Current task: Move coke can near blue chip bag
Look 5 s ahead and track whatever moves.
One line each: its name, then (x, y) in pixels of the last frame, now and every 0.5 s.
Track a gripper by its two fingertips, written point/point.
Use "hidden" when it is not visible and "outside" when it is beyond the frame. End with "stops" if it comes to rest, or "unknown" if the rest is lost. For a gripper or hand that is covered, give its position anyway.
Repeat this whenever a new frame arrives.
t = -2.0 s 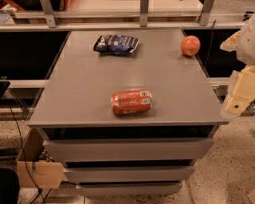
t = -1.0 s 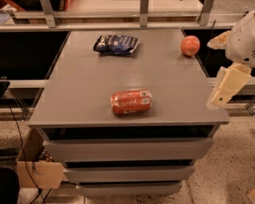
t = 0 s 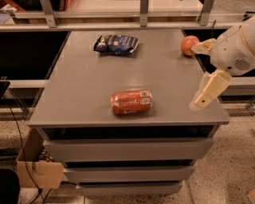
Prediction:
robot gripper: (192, 108)/(192, 49) (174, 112)/(173, 55) (160, 115)/(155, 59) (149, 119)/(142, 64) (143, 124)/(134, 71) (144, 125)/(134, 74) (145, 127)/(134, 77) (146, 123)/(137, 80) (143, 114)/(139, 84) (143, 108)/(141, 85) (143, 108)/(142, 85)

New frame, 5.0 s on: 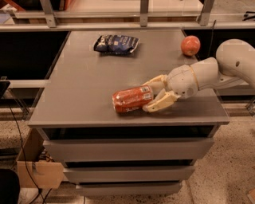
red coke can: (133, 99) (132, 91) (127, 84) (126, 83) (126, 80) (126, 72) (126, 64) (126, 60) (125, 58) (123, 56) (123, 55)
robot gripper: (143, 108)/(142, 85) (142, 102)/(143, 80) (137, 95)/(140, 75) (136, 93)/(140, 74) (135, 89)/(140, 72) (133, 81)/(140, 66) (131, 74)/(141, 59) (130, 70)/(140, 57) (129, 67)/(139, 55) (127, 65)/(138, 53) (126, 64)/(137, 52)

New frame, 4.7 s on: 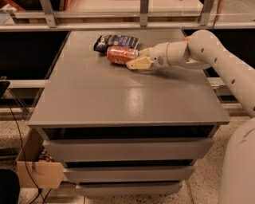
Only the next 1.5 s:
robot gripper: (127, 65)/(137, 53) (126, 63)/(137, 51) (125, 67)/(139, 49) (124, 71)/(141, 47)

